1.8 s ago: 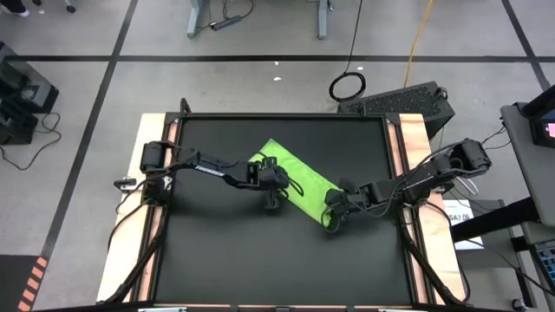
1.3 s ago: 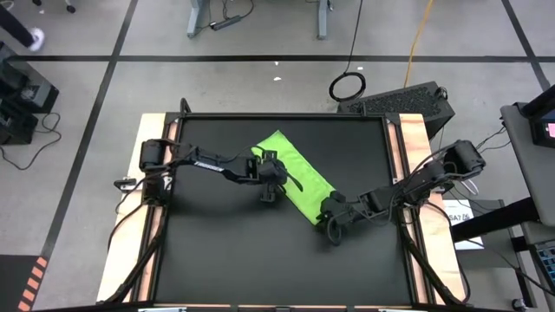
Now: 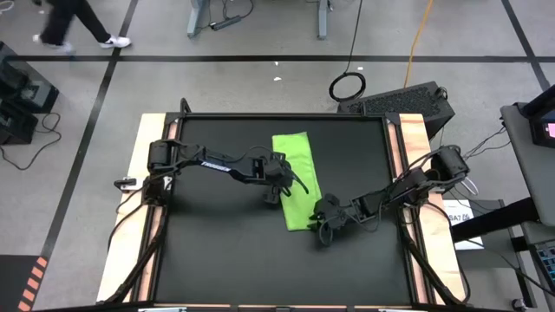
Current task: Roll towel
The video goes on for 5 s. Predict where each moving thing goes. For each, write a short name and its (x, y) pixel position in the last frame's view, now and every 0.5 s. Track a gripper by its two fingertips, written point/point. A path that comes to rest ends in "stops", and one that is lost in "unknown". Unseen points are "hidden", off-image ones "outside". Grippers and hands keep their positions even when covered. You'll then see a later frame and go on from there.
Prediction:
left gripper: (280, 180)/(279, 176) (280, 199)/(277, 195) (280, 218)/(275, 213) (282, 230)/(274, 226) (286, 234)/(275, 231) (283, 234)/(274, 231) (281, 233)/(274, 231) (279, 232)/(275, 230) (280, 232)/(278, 231) stops
right gripper: (308, 226)/(310, 218) (310, 231)/(314, 224) (313, 236)/(319, 230) (312, 238)/(319, 232) (306, 236)/(314, 231) (305, 232)/(312, 229) (303, 231)/(310, 227) (308, 230)/(313, 227) (314, 231)/(317, 228) (319, 232)/(322, 230) (319, 232)/(322, 230)

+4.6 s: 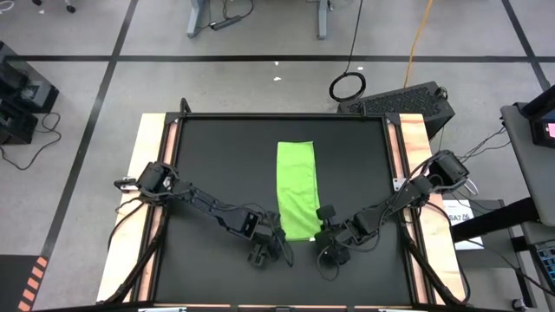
right gripper: (319, 232)/(322, 230) (319, 232)/(322, 230) (320, 232)/(323, 227) (321, 231)/(325, 224) (322, 231)/(327, 222) (313, 220)/(315, 210) (309, 215)/(310, 204) stops

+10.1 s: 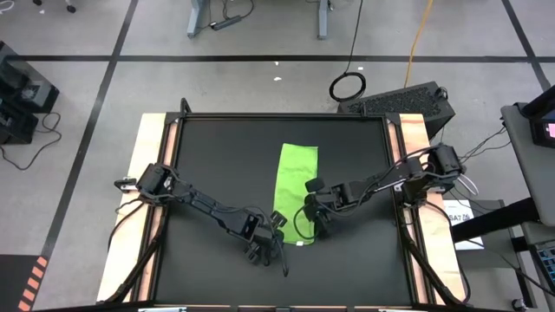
green towel: (296, 194) (291, 205) (293, 207) (293, 206) (292, 204) (292, 204) (295, 208) stops
left gripper: (278, 235)/(276, 234) (273, 244)/(271, 242) (277, 244)/(275, 241) (277, 243)/(276, 240) (276, 237)/(274, 235) (274, 238)/(273, 236) (277, 246)/(272, 242) (279, 250)/(272, 247) (279, 253)/(273, 250) (281, 251)/(277, 249) (283, 250)/(280, 247)
right gripper: (312, 211)/(313, 208) (311, 224)/(311, 215) (310, 252)/(316, 244) (307, 252)/(314, 247) (307, 250)/(312, 244) (307, 250)/(310, 247) (313, 251)/(316, 249) stops

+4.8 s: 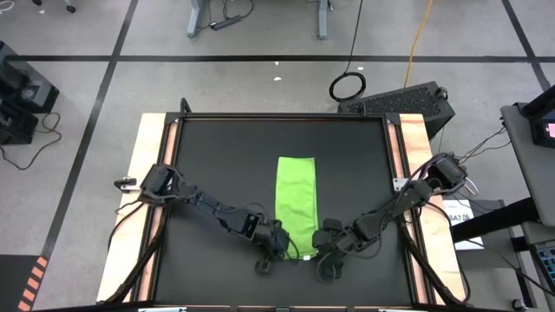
right gripper: (316, 251)/(318, 249) (317, 251)/(320, 248) (319, 250)/(322, 248) (319, 250)/(321, 247) (318, 250)/(321, 245) (321, 251)/(326, 246) (324, 253)/(331, 246) (319, 257)/(327, 250) (313, 253)/(321, 246) (311, 247)/(317, 242) (311, 245)/(315, 242)

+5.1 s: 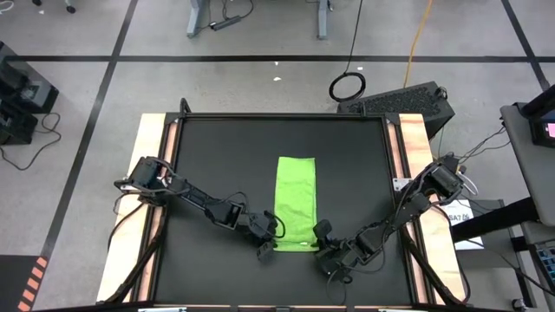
left gripper: (277, 246)/(276, 244) (277, 247)/(275, 243) (275, 247)/(272, 242) (271, 245)/(265, 241) (277, 243)/(269, 238) (279, 240)/(272, 236) (279, 241)/(275, 238) (281, 242)/(278, 240) (281, 246)/(279, 244) stops
right gripper: (311, 245)/(315, 243) (312, 247)/(315, 244) (312, 248)/(315, 245) (311, 248)/(314, 245) (310, 248)/(314, 245) (310, 248)/(313, 245) (310, 248)/(313, 245) (312, 246)/(316, 243) (316, 250)/(319, 247) (321, 253)/(325, 248) (325, 254)/(332, 246)

